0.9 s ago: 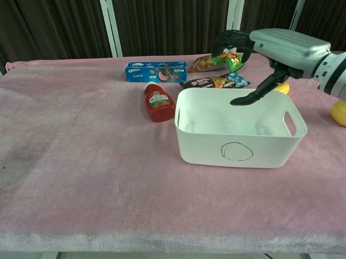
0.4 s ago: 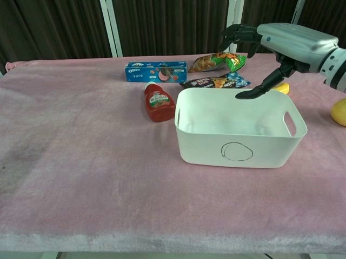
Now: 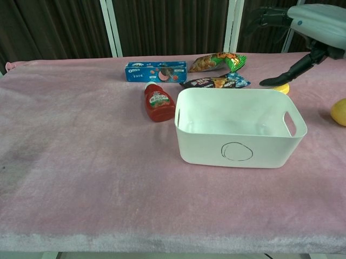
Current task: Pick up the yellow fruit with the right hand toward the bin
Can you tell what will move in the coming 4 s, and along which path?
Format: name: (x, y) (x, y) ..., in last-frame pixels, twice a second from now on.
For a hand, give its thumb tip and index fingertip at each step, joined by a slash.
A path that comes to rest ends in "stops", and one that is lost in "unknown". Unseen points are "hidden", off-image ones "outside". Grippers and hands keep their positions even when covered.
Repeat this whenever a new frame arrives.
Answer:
round yellow fruit: (345, 113) (345, 113) (345, 113) (345, 113) (345, 113) (345, 111) (345, 86) (326, 74) (297, 77)
right robot hand: (261, 83)/(244, 36) (338, 60)/(327, 16) outside outside (345, 124)/(337, 96) (338, 123)/(334, 103) (334, 90)/(335, 76) (307, 74)/(310, 63) (270, 78)/(271, 67)

